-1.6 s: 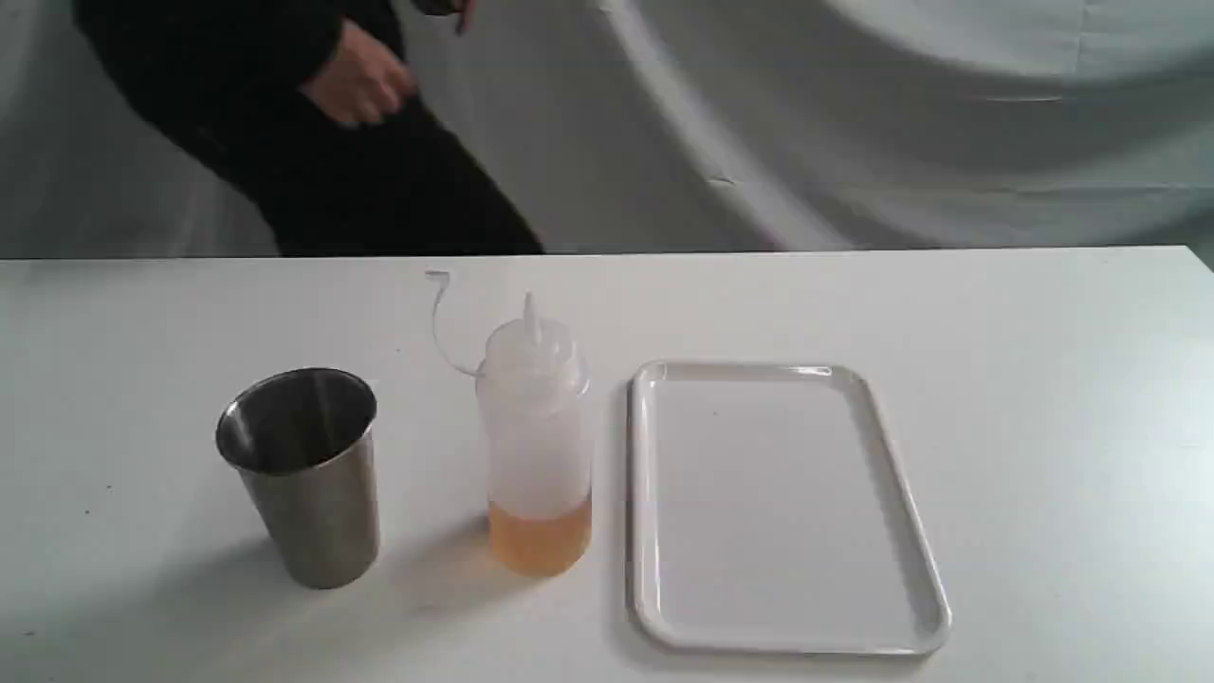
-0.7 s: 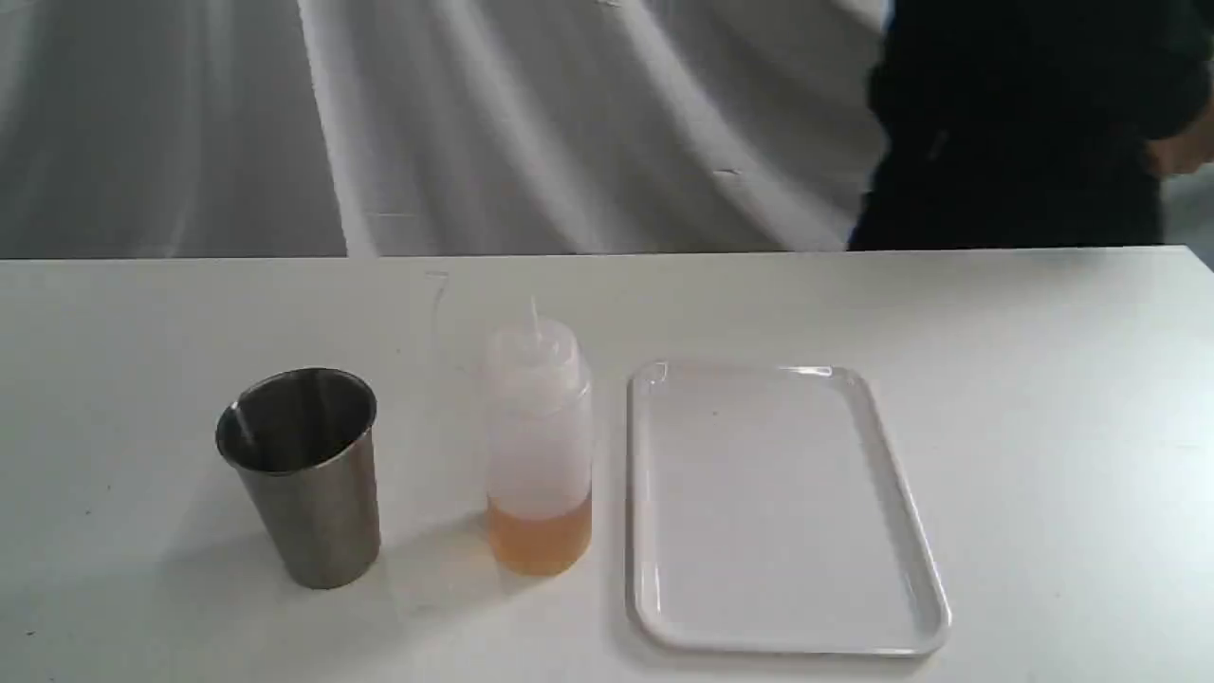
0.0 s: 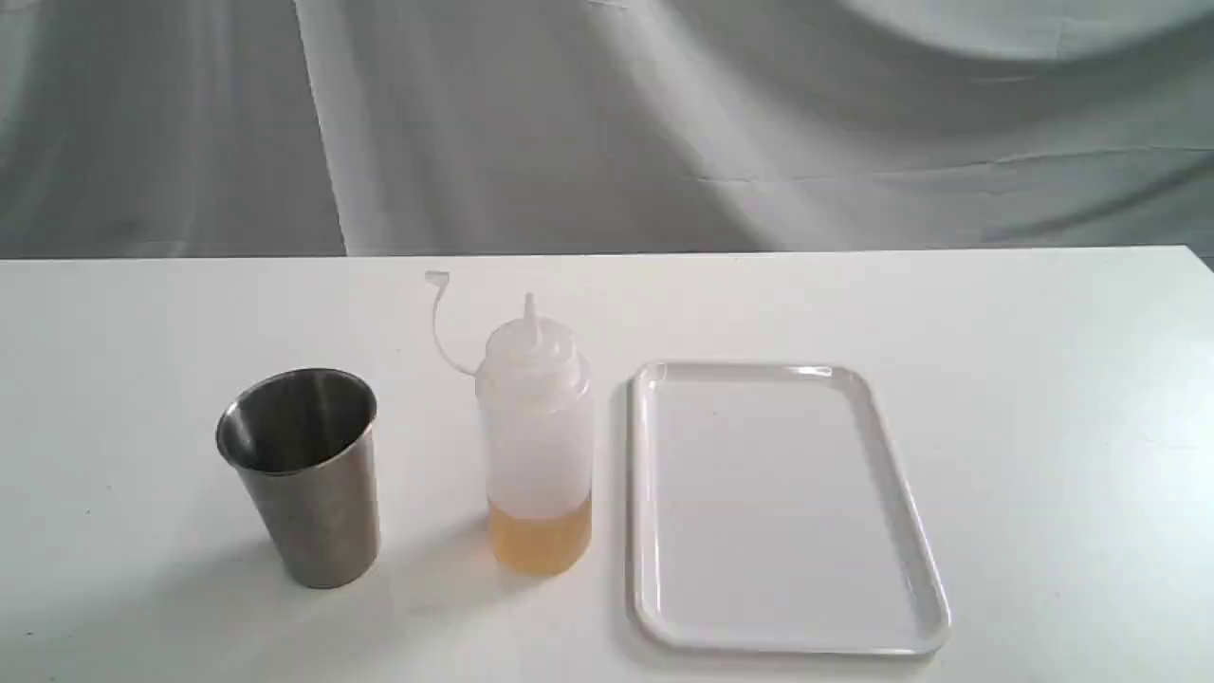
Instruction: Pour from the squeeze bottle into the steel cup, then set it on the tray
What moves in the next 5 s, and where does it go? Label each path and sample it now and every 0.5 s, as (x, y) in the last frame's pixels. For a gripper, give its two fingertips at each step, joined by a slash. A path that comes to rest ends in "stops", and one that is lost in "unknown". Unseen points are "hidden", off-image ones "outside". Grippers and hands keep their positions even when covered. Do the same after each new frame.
robot's right gripper: outside outside outside outside (1051, 55)/(1051, 55) (744, 370)/(744, 370) (654, 492)/(654, 492) (624, 538)/(624, 538) (588, 514)/(588, 514) (590, 488)/(590, 488) (539, 524)/(645, 460)

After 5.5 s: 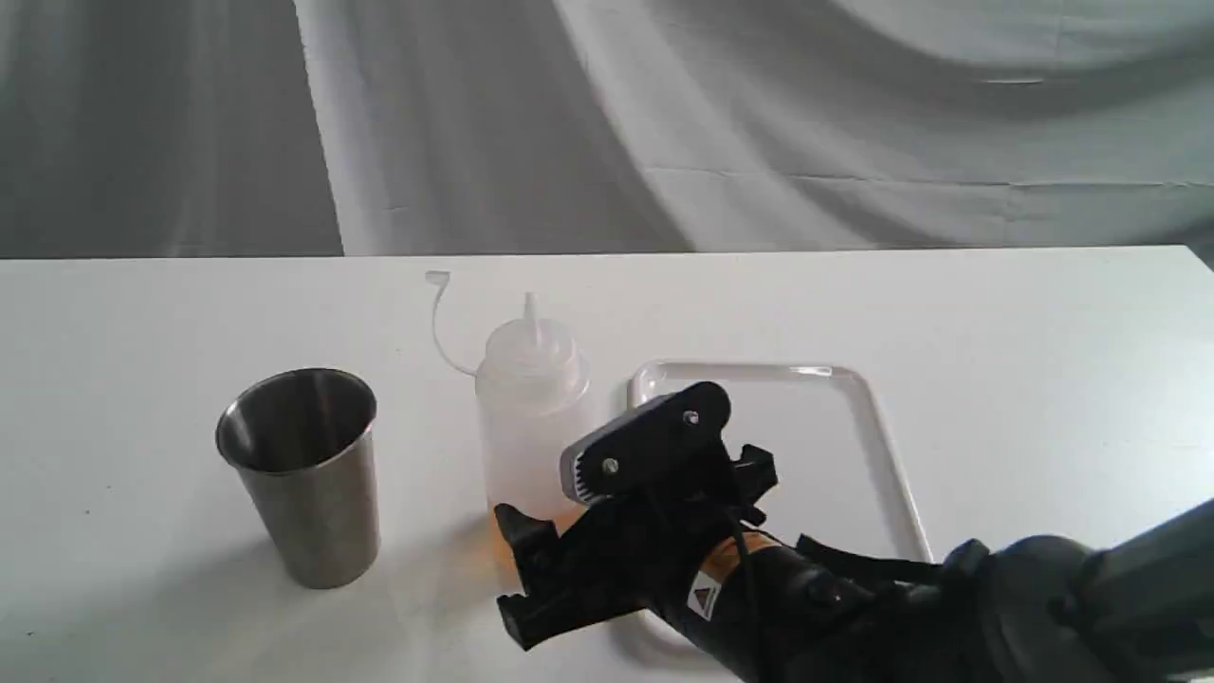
translucent squeeze bottle with amber liquid: (535, 444) (535, 444) (535, 444) (535, 444) (533, 414) (530, 377) (517, 278) (497, 213) (467, 222) (475, 221) (492, 217)
robot's right gripper: (514, 519)/(624, 454) (500, 511)/(610, 447) (502, 508)/(610, 447) (474, 500)/(579, 442) (486, 493)/(583, 444) (482, 456)/(575, 410) (498, 350)/(594, 288) (447, 254)/(538, 172) (451, 322)/(523, 230) (463, 294)/(542, 210) (497, 252)/(564, 162)

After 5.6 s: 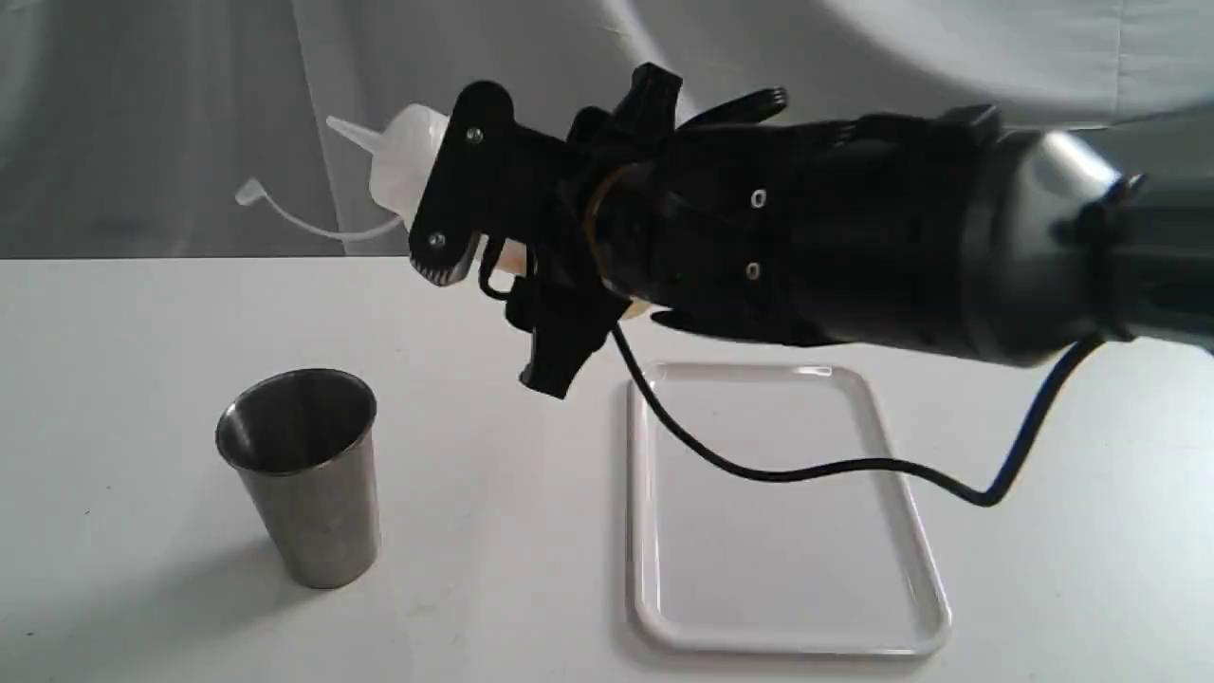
translucent squeeze bottle with amber liquid: (512, 212) (498, 251) (483, 268) (498, 277) (511, 277) (516, 277) (506, 264) (501, 244) stops
robot's right gripper: (538, 289)/(577, 182) (526, 317)/(555, 213) (503, 310)/(519, 204) (523, 337)/(537, 235) (529, 332)/(533, 229) (551, 321)/(543, 218) (525, 294)/(506, 191) (551, 285)/(516, 185) (549, 285)/(507, 188) stops

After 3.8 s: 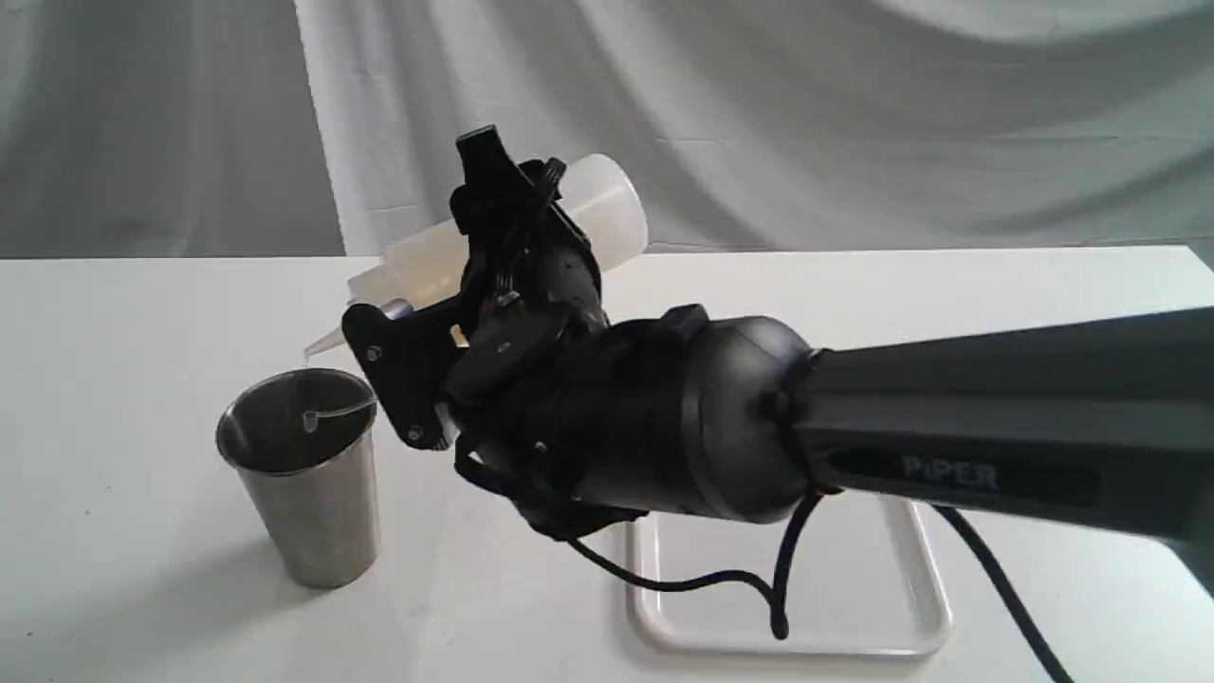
translucent squeeze bottle with amber liquid: (499, 247) (498, 246) (497, 245) (493, 241) (485, 234) (478, 227) (477, 225) (479, 225) (480, 224) (477, 222) (470, 215)
robot's right gripper: (549, 285)/(508, 188) (549, 285)/(505, 189) (549, 284)/(502, 189) (551, 283)/(504, 188) (537, 248)/(491, 149) (528, 250)/(467, 157) (531, 248)/(469, 157) (533, 247)/(469, 157) (534, 246)/(469, 157) (534, 246)/(469, 157) (519, 253)/(485, 149)

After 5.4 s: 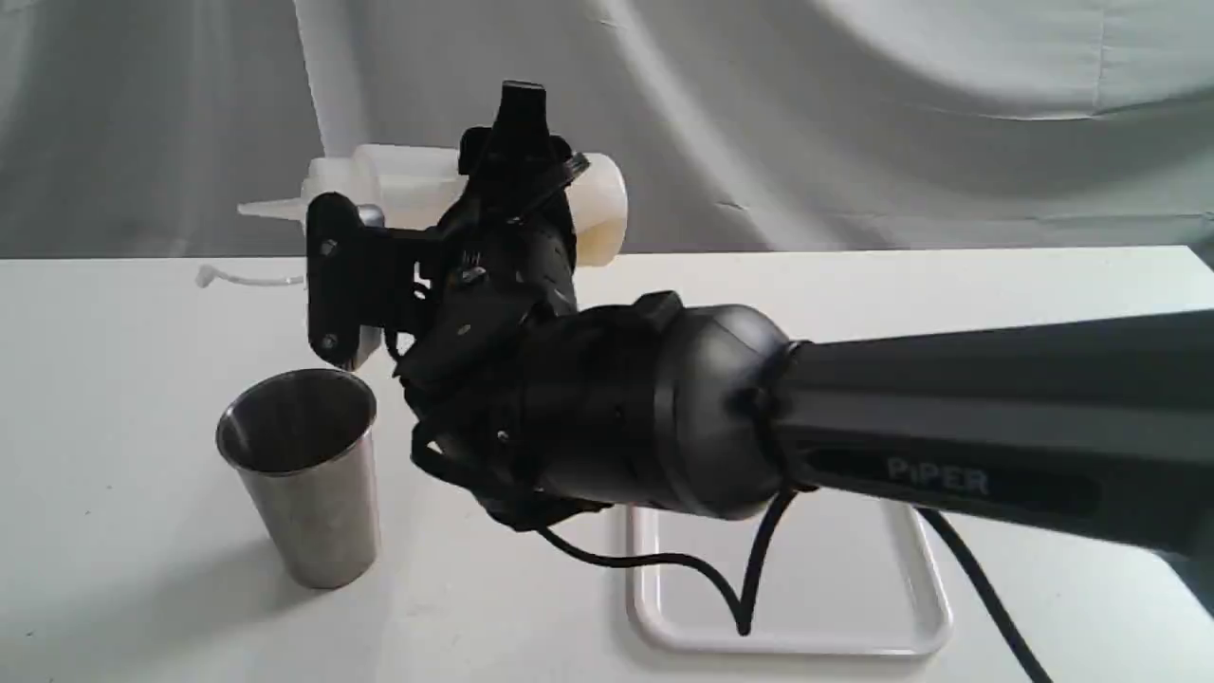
translucent squeeze bottle with amber liquid: (461, 205) (482, 222) (544, 216) (752, 109) (848, 40) (851, 18) (804, 118) (766, 256) (749, 341) (753, 364) (758, 383)
robot's right gripper: (498, 255)/(507, 147) (488, 281)/(559, 202) (521, 271)/(626, 227) (690, 105)/(830, 70) (771, 94)/(911, 64) outside (755, 161)/(862, 108) (710, 321)/(800, 278) (702, 397)/(785, 356) (716, 417)/(797, 378) (714, 435)/(793, 396)

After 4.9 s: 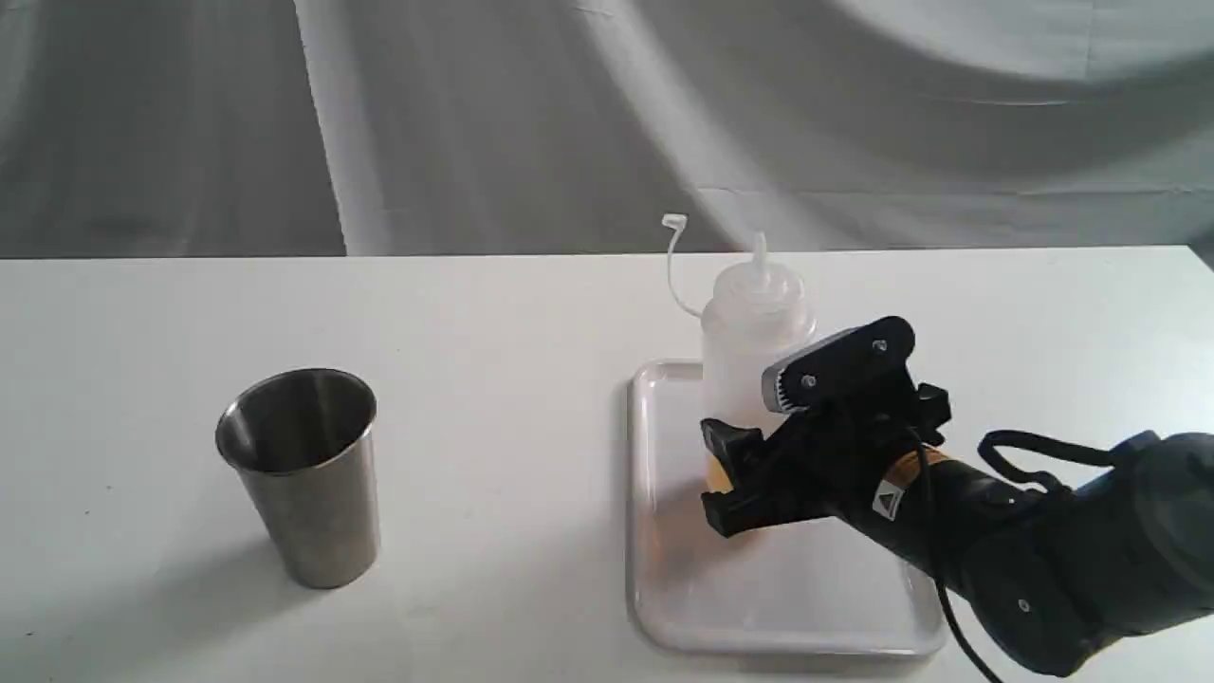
translucent squeeze bottle with amber liquid: (757, 381) (761, 391) (766, 401) stops
robot's right gripper: (714, 432)/(794, 392) (714, 448)/(792, 408) (717, 444)/(797, 406) (698, 435)/(814, 381) (707, 294)/(839, 241) (736, 126)/(893, 68) outside outside outside outside outside

